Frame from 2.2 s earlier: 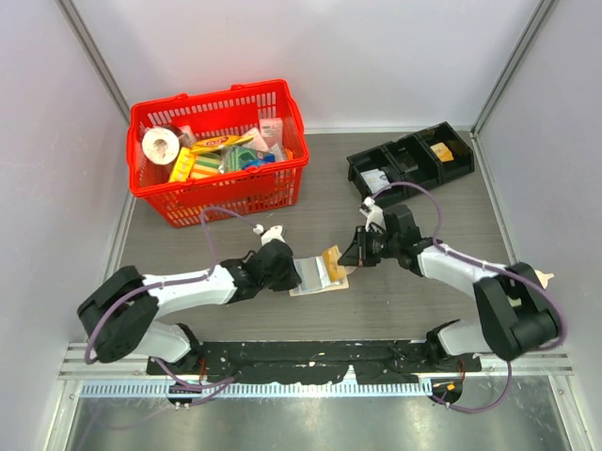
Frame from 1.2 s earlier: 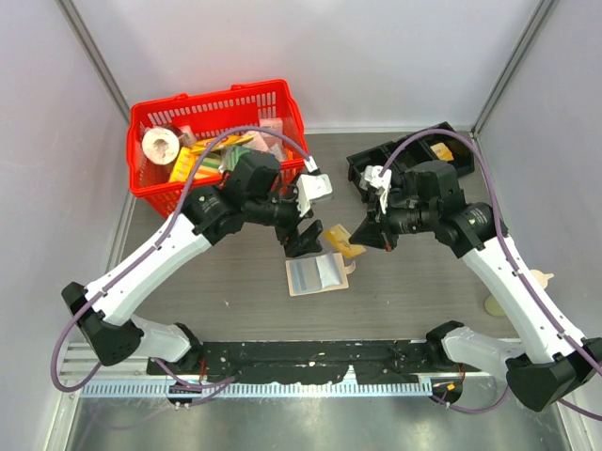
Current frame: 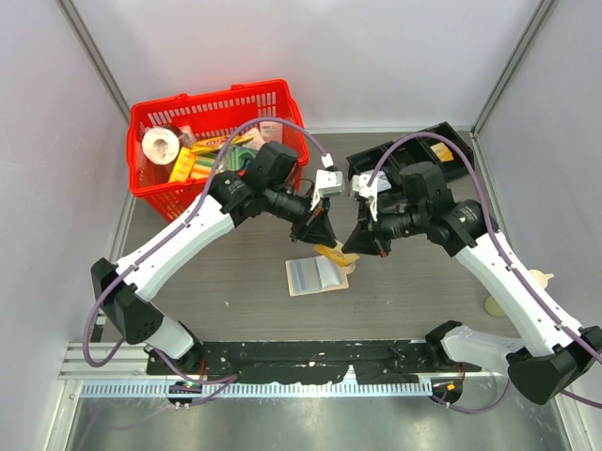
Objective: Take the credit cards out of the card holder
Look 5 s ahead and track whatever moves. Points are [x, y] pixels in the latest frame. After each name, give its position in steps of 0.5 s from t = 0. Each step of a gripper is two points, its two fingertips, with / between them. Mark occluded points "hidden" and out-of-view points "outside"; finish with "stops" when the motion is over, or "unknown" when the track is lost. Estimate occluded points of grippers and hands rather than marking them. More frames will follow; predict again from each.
orange credit card: [337, 254] [313, 225] [317, 194] [323, 189] [329, 184] [354, 167] [430, 130] [453, 142] [445, 147] [442, 151] [442, 152]
robot's left gripper: [337, 246]/[337, 246] [310, 220]/[310, 220] [304, 191]/[304, 191] [309, 187]/[309, 187] [311, 186]/[311, 186] [266, 186]/[279, 181] [219, 201]/[249, 203] [210, 214]/[242, 218] [209, 215]/[241, 220] [209, 216]/[240, 220] [220, 220]/[250, 224]
robot's right gripper: [343, 248]/[343, 248] [334, 234]/[346, 218] [325, 218]/[333, 211] [324, 203]/[327, 197] [323, 197]/[323, 197] [350, 179]/[350, 179] [434, 141]/[434, 141] [451, 148]/[451, 148] [440, 149]/[440, 149] [438, 151]/[448, 162] [428, 143]/[445, 153]

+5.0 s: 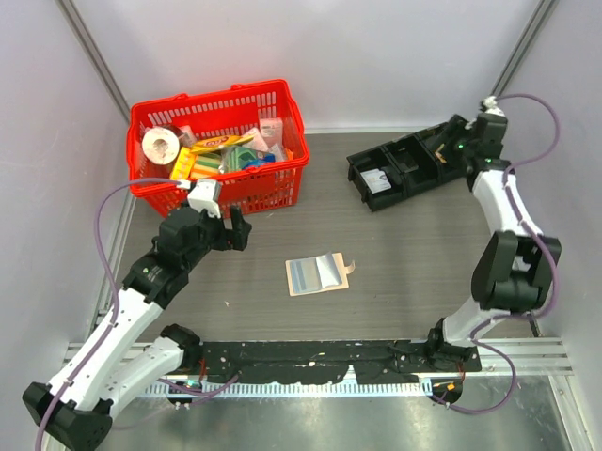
robot's left gripper: [220, 220]/[250, 225] [228, 227]/[257, 230] [228, 243]/[255, 244] [235, 249]/[260, 249] [242, 251]/[267, 251] [254, 254]/[278, 255] [266, 260]/[289, 262] [269, 262]/[292, 263] [266, 261]/[289, 261] stops
robot's right gripper: [427, 143]/[443, 153] [324, 231]/[343, 226] [296, 288]/[313, 275] [301, 285]/[312, 277] [298, 288]/[312, 277] [304, 280]/[305, 279] [324, 276]/[324, 276] [348, 267]/[362, 265] [319, 280]/[335, 269] [310, 291]/[325, 277] [317, 284]/[329, 274]

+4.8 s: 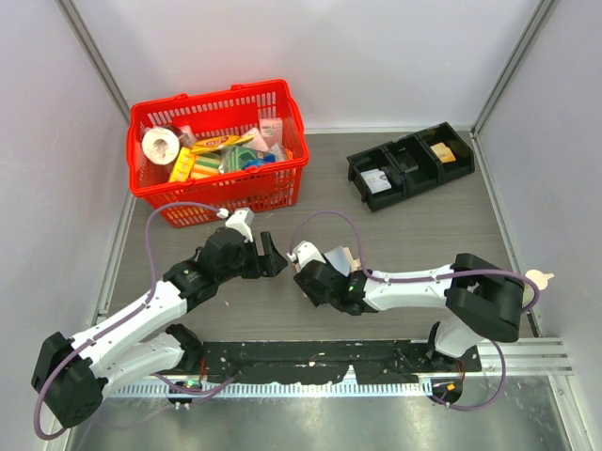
robot's left gripper: [263, 262]/[286, 261] [264, 263]/[286, 263] [285, 275]/[303, 271] [311, 269]/[327, 263] [307, 269]/[322, 261] [307, 271]/[320, 265] [318, 266]/[326, 262] [323, 260]/[327, 258] [329, 258]/[332, 257] [315, 269]/[324, 265] [324, 258]/[333, 255]
robot's right gripper: [313, 288]/[325, 277] [326, 269]/[336, 262] [339, 257]/[348, 253] [344, 264]/[352, 262] [344, 264]/[352, 262] [344, 264]/[352, 262] [344, 264]/[352, 262] [344, 264]/[351, 262] [344, 263]/[352, 262] [348, 262]/[356, 260] [350, 261]/[358, 260]

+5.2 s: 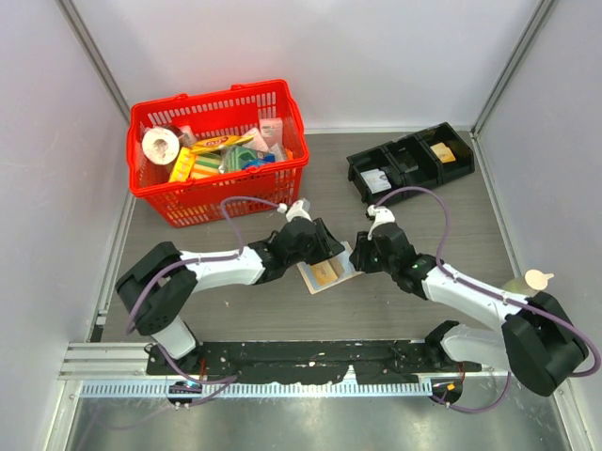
robot's left gripper: [333, 251]/[343, 247] [336, 254]/[347, 251] [319, 273]/[325, 272] [304, 279]/[309, 278] [303, 279]/[307, 278] [301, 279]/[303, 278] [301, 279]/[301, 279] [296, 279]/[300, 278] [299, 275]/[302, 275] [303, 275]/[305, 275] [304, 275]/[305, 275]
robot's right gripper: [351, 258]/[359, 257] [355, 253]/[363, 252] [339, 264]/[346, 263] [325, 267]/[333, 266] [321, 268]/[327, 268] [320, 270]/[322, 270] [327, 269]/[327, 269] [329, 270]/[332, 270] [325, 267]/[329, 267] [321, 270]/[326, 270] [317, 265]/[321, 265]

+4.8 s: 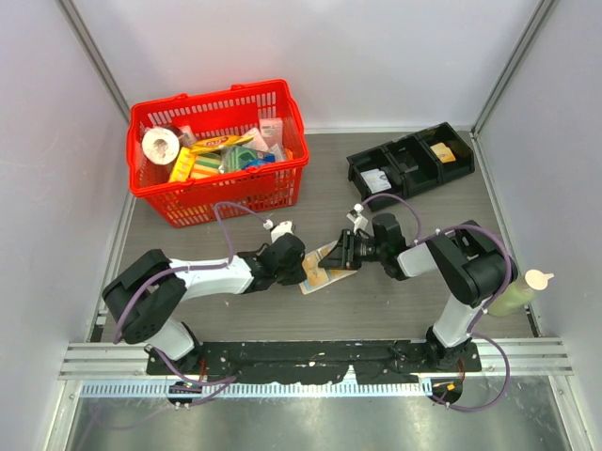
beige card holder: [325, 267] [317, 268] [311, 279] [311, 280] [311, 279] stops
orange credit card: [314, 271] [309, 270] [301, 276] [301, 276] [304, 276] [306, 276] [308, 276] [312, 277] [318, 277] [326, 274] [336, 261]
robot's left gripper: [304, 275]/[305, 275] [300, 276]/[300, 276] [288, 276]/[288, 276] [290, 276]/[290, 276] [292, 276]/[292, 276] [294, 276]/[294, 276] [294, 276]/[294, 276] [295, 276]/[295, 276] [295, 277]/[295, 277] [294, 277]/[294, 277] [281, 276]/[292, 275]
robot's right gripper: [318, 265]/[322, 266] [312, 265]/[315, 265] [304, 282]/[307, 282] [306, 281]/[307, 281] [310, 279]/[310, 280] [311, 280]/[313, 281] [313, 281]/[314, 281] [319, 281]/[319, 281] [320, 280]/[323, 281] [326, 278]/[326, 278] [345, 271]/[345, 271]

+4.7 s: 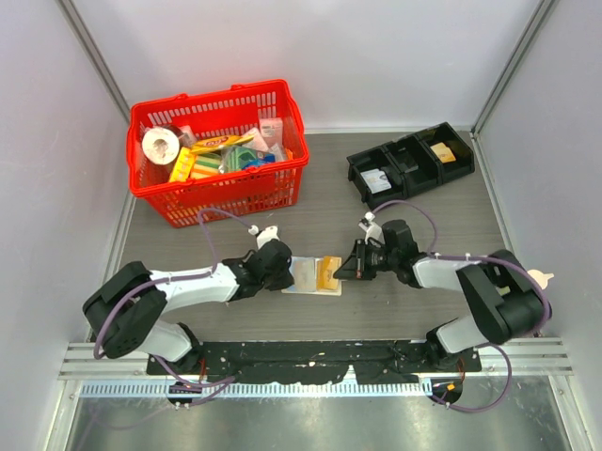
orange credit card: [329, 273] [341, 251] [339, 251] [331, 259] [326, 265] [316, 256] [306, 228] [313, 209] [318, 204] [337, 186] [377, 163]
robot's left gripper: [292, 279]/[292, 279] [281, 246]/[306, 253] [309, 207]/[323, 232] [326, 239]/[327, 256] [326, 250]/[326, 258] [321, 254]/[321, 254] [295, 214]/[295, 214] [301, 202]/[301, 202] [302, 200]/[302, 200] [294, 207]/[296, 203] [237, 205]/[253, 197]
robot's right gripper: [335, 276]/[335, 276] [350, 252]/[350, 252] [338, 256]/[338, 256] [331, 264]/[331, 263] [330, 265]/[330, 265] [326, 269]/[331, 254] [323, 238]/[336, 228] [319, 222]/[324, 215] [318, 212]/[320, 208] [319, 204]/[319, 204] [383, 162]/[383, 162]

